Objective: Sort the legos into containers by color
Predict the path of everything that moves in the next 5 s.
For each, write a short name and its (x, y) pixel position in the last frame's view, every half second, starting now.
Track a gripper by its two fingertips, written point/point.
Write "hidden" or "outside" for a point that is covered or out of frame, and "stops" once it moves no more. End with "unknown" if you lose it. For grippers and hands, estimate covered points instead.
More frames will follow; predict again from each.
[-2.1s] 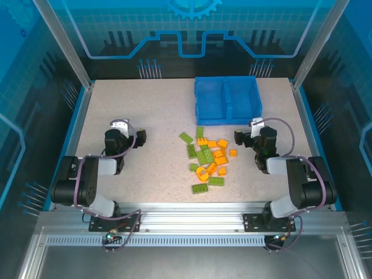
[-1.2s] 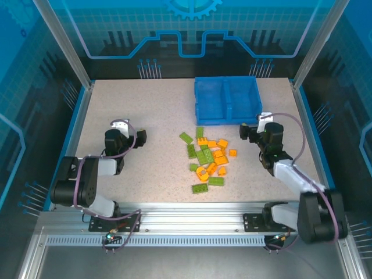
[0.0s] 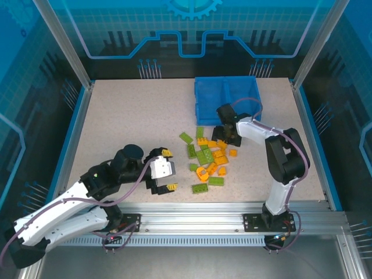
orange square brick: (223, 144) (224, 148) hidden (241, 104) (241, 105) (241, 106) (241, 106) (241, 106) (241, 106) (241, 106) hidden
small orange brick: (233, 153) (233, 153) (235, 153) (235, 153) (235, 153) (235, 153) (236, 153) (237, 153) hidden hidden (233, 113)
robot's left gripper: (173, 158)/(177, 183) (169, 157)/(174, 182) (168, 155)/(174, 181) (165, 150)/(173, 175) (166, 151)/(174, 175) (168, 152)/(175, 177) stops
robot's right gripper: (217, 138)/(232, 142) (221, 142)/(229, 145) (241, 105)/(249, 108) (237, 96)/(244, 99) (237, 99)/(247, 103) (247, 126)/(260, 132) (230, 151)/(244, 156) (236, 152)/(242, 155) (241, 108)/(247, 110) (236, 100)/(242, 102) (239, 98)/(247, 101)

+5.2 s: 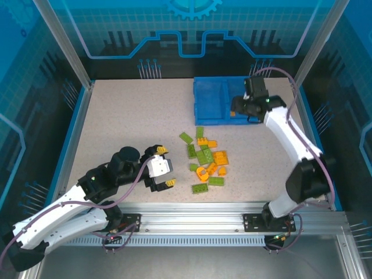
orange studded brick: (202, 141) (202, 141) (203, 141) hidden hidden hidden hidden (246, 114) stops
robot's left gripper: (168, 153)/(174, 178) (168, 154)/(174, 179) (168, 154)/(174, 179) (168, 154)/(174, 179) (168, 154)/(174, 179) (167, 154)/(174, 179) (167, 153)/(173, 177) (162, 136)/(180, 151) (166, 144)/(184, 135) (181, 140)/(191, 131) (181, 144)/(187, 140)
robot's right gripper: (235, 105)/(245, 107) (198, 136)/(211, 132) (196, 143)/(209, 139) (199, 142)/(207, 140) (212, 113)/(222, 112) (238, 94)/(247, 96) (236, 102)/(248, 104) (239, 95)/(253, 98) (219, 136)/(239, 134) (219, 150)/(239, 148) (221, 152)/(240, 150)

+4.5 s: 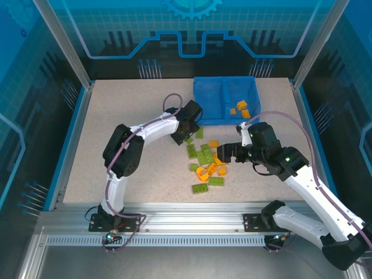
green rectangular brick: (186, 138) (184, 141) hidden hidden hidden hidden (214, 105) stops
robot's left gripper: (181, 140)/(191, 131) (181, 144)/(187, 140) (194, 124)/(201, 122) (210, 101)/(217, 101) (210, 103)/(219, 104) (181, 114)/(190, 120) (163, 157)/(170, 183) (164, 158)/(170, 184) (164, 158)/(170, 184) (161, 154)/(169, 181) (160, 151)/(170, 175)
robot's right gripper: (219, 150)/(239, 148) (221, 152)/(240, 150) (221, 150)/(241, 148) (228, 148)/(248, 147) (228, 149)/(249, 149) (215, 151)/(234, 149) (207, 144)/(222, 143) (211, 143)/(219, 143) (227, 119)/(235, 120) (238, 96)/(246, 97) (237, 96)/(248, 98)

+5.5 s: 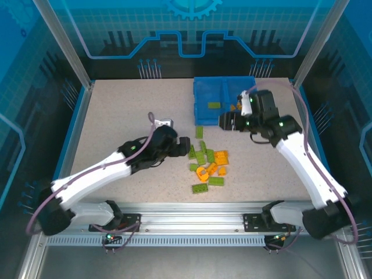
green rectangular brick: (191, 151) (191, 151) (191, 152) hidden hidden hidden hidden (201, 111) stops
robot's left gripper: (163, 142)/(185, 142) (179, 148)/(196, 140) (185, 152)/(194, 148) (188, 146)/(194, 144) (214, 96)/(220, 96) (203, 104)/(212, 106) (209, 102)/(219, 105) (177, 132)/(188, 145) (164, 155)/(172, 180) stops
robot's right gripper: (222, 120)/(238, 120) (215, 157)/(234, 154) (217, 157)/(236, 154) (218, 156)/(237, 153) (225, 152)/(245, 150) (230, 154)/(250, 153) (228, 155)/(249, 154) (217, 159)/(237, 155) (215, 155)/(230, 152) (218, 153)/(229, 152) (224, 138)/(235, 138)

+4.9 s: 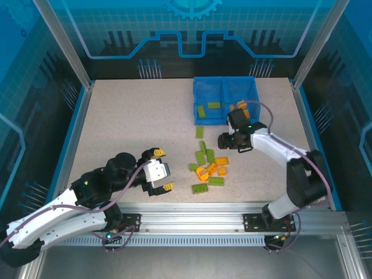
green rectangular brick: (199, 133) (199, 133) (199, 133) (199, 133) (199, 133) hidden hidden hidden hidden (214, 113) (214, 113)
robot's left gripper: (165, 156)/(173, 181) (164, 155)/(172, 181) (161, 155)/(169, 181) (162, 149)/(174, 172) (175, 134)/(196, 135) (190, 131)/(206, 131) (193, 134)/(200, 135) (196, 128)/(202, 128) (207, 92)/(213, 93) (206, 94)/(215, 95) (201, 102)/(210, 105)
robot's right gripper: (222, 144)/(233, 144) (240, 96)/(251, 97) (234, 91)/(246, 92) (234, 88)/(250, 90) (225, 131)/(245, 131) (227, 149)/(247, 148) (228, 149)/(248, 149) (228, 149)/(247, 149) (230, 149)/(249, 148) (231, 149)/(251, 149) (225, 149)/(245, 149)

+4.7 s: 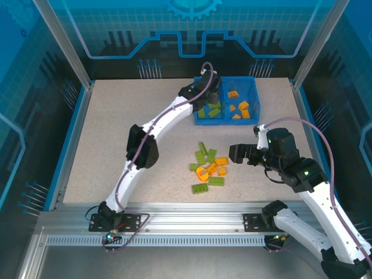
orange rectangular brick: (221, 160) (221, 160) (221, 160) (221, 160) (228, 164) hidden (234, 96) (237, 104) stops
robot's left gripper: (205, 92)/(213, 94) (190, 117)/(198, 123) (177, 156)/(179, 180) (178, 161)/(177, 187) (178, 163)/(177, 189) (177, 161)/(176, 187) (176, 157)/(177, 183) (175, 150)/(181, 176) (180, 135)/(200, 139) (191, 146)/(203, 142) (198, 149)/(204, 147)
robot's right gripper: (231, 149)/(251, 149) (219, 150)/(239, 150) (219, 155)/(235, 162) (218, 155)/(231, 166) (226, 161)/(230, 166) (241, 117)/(247, 119) (238, 88)/(243, 88) (236, 86)/(247, 86) (227, 116)/(245, 114) (222, 151)/(240, 148) (221, 155)/(240, 152)

